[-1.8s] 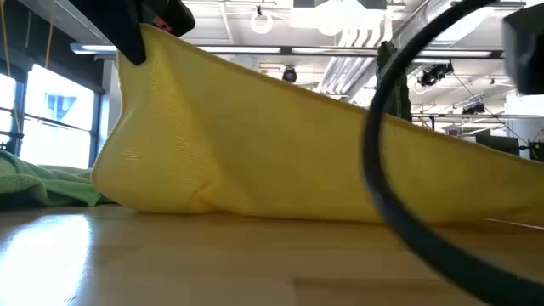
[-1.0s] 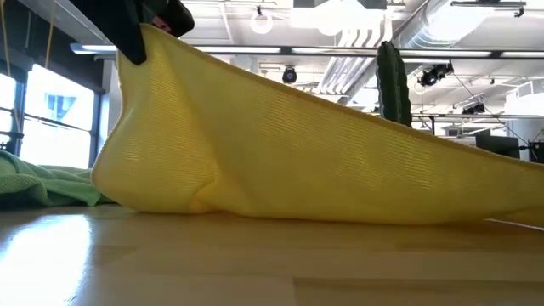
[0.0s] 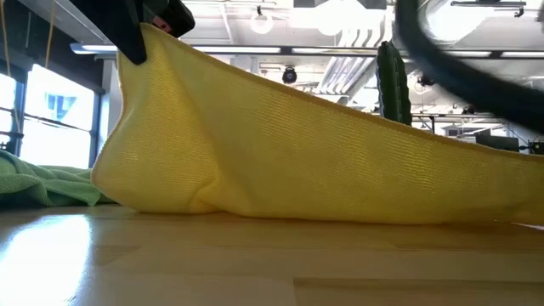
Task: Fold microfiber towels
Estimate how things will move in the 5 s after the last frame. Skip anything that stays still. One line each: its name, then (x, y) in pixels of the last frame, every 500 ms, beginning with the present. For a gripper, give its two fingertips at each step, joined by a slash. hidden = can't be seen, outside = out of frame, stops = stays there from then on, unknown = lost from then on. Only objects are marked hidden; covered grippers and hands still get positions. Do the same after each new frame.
yellow microfiber towel: (278, 153) (278, 152) (279, 146) (280, 145) (288, 146) (286, 154) (277, 174) (266, 187) (254, 189) (256, 190) (264, 189)
robot's left gripper: (142, 58)/(142, 58) (136, 56)/(136, 56) (124, 50)/(124, 50) (91, 38)/(91, 38) (65, 30)/(65, 30) (129, 72)/(129, 72) (157, 121)/(157, 121) (146, 142)/(146, 142) (120, 142)/(120, 142) (132, 138)/(132, 138) (152, 132)/(152, 132)
robot's right gripper: outside outside outside outside outside (467, 163)/(467, 163) (416, 204)/(416, 204) (391, 204)/(391, 204) (389, 210)/(389, 210) (394, 206)/(394, 206) (385, 181)/(385, 181)

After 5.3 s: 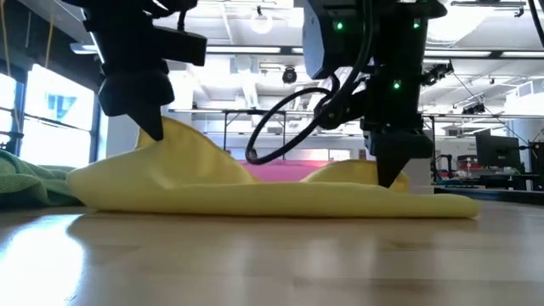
yellow microfiber towel: (267, 189) (264, 194) (264, 198) (264, 200) (264, 200) (264, 200) (262, 200) (260, 201) (258, 201) (248, 202) (244, 202)
robot's left gripper: (158, 135)/(158, 135) (147, 141)/(147, 143) (157, 134)/(155, 141) (161, 140)/(156, 146) (180, 153)/(171, 155) (146, 180)/(137, 181) (143, 183)/(137, 183) (137, 204)/(131, 204) (128, 207)/(122, 207) (113, 209)/(105, 209) (116, 208)/(109, 208)
robot's right gripper: (384, 188)/(384, 188) (388, 192)/(387, 180) (415, 190)/(416, 177) (444, 187)/(448, 174) (476, 173)/(484, 161) (467, 134)/(480, 130) (427, 130)/(444, 128) (392, 143)/(411, 144) (373, 168)/(395, 171) (323, 168)/(345, 173) (350, 205)/(364, 197)

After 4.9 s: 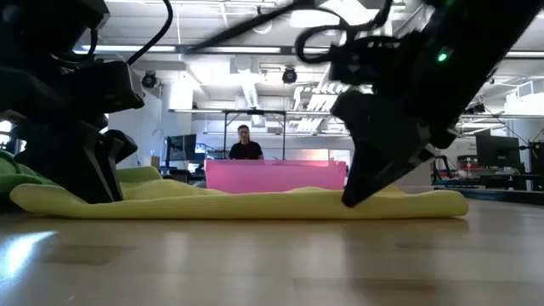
yellow microfiber towel: (244, 202) (243, 202) (244, 202) (257, 202) (270, 202) (282, 203) (292, 204) (291, 204) (289, 204) (286, 203) (283, 203)
robot's left gripper: (116, 208)/(108, 208) (114, 212)/(107, 213) (117, 208)/(111, 207) (126, 208)/(121, 208) (139, 217)/(134, 218) (188, 213)/(185, 214) (174, 220)/(169, 221) (163, 225)/(157, 227) stops
robot's right gripper: (346, 202)/(361, 195) (376, 142)/(387, 137) (374, 135)/(387, 144) (385, 135)/(398, 157) (398, 145)/(416, 168) (418, 159)/(437, 182) (417, 169)/(437, 188) (414, 193)/(436, 212) (404, 199)/(427, 218) (394, 202)/(416, 221) (391, 211)/(409, 225)

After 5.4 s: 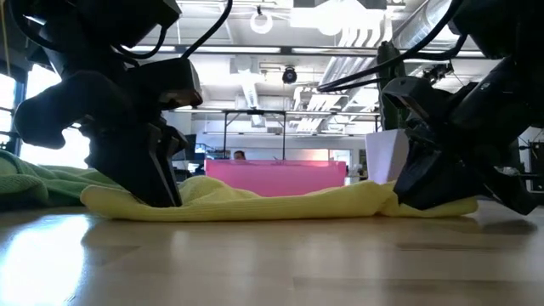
yellow microfiber towel: (280, 202) (285, 203) (290, 203) (291, 204) (293, 204) (319, 205) (361, 200) (393, 190) (370, 192) (325, 189) (308, 196)
robot's left gripper: (166, 224)/(160, 226) (166, 224)/(160, 226) (166, 224)/(160, 226) (167, 223)/(161, 225) (168, 223)/(163, 225) (185, 212)/(179, 213) (182, 206)/(177, 208) (163, 212)/(158, 214) (122, 156)/(113, 154) (77, 74)/(60, 64) (17, 47)/outside
robot's right gripper: (396, 215)/(404, 221) (405, 197)/(417, 208) (459, 182)/(477, 194) (473, 213)/(493, 220) (461, 213)/(472, 217) (496, 220)/(496, 220) outside (485, 126)/(485, 126) (363, 148)/(363, 148) (263, 130)/(263, 130) (218, 153)/(225, 154)

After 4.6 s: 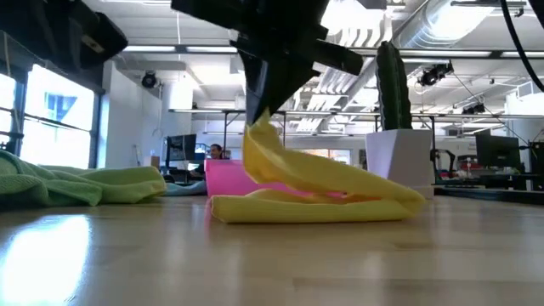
yellow microfiber towel: (316, 189) (306, 197) (299, 199) (298, 199) (298, 200) (303, 201) (313, 201) (309, 201) (311, 199) (311, 196) (312, 192)
robot's left gripper: (65, 63)/(46, 51) (9, 42)/outside (2, 39)/outside outside outside stops
robot's right gripper: (253, 124)/(253, 124) (211, 154)/(226, 156) (209, 150)/(235, 148) (208, 169)/(229, 157) (214, 185)/(229, 175) (231, 197)/(232, 197) (263, 196)/(263, 196) (256, 193)/(258, 192) (272, 182)/(280, 172) (275, 169)/(281, 159) (284, 188)/(286, 181)

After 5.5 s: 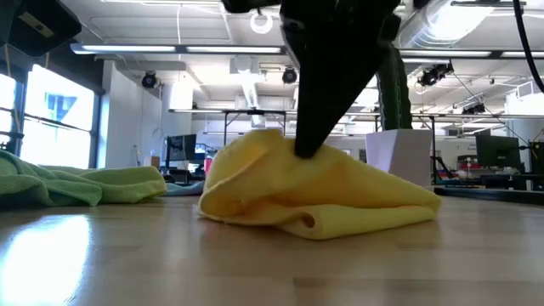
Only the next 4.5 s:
yellow microfiber towel: (312, 189) (315, 199) (316, 205) (317, 206) (317, 208) (318, 209) (321, 207) (286, 173) (303, 133) (309, 110)
robot's right gripper: (306, 153)/(306, 153) (371, 172)/(359, 170) (379, 164)/(344, 150) (408, 223)/(361, 202) (382, 239)/(343, 214) (371, 283)/(353, 263) (332, 240)/(332, 240) (266, 143)/(266, 143) (297, 88)/(297, 88) (309, 76)/(309, 76)

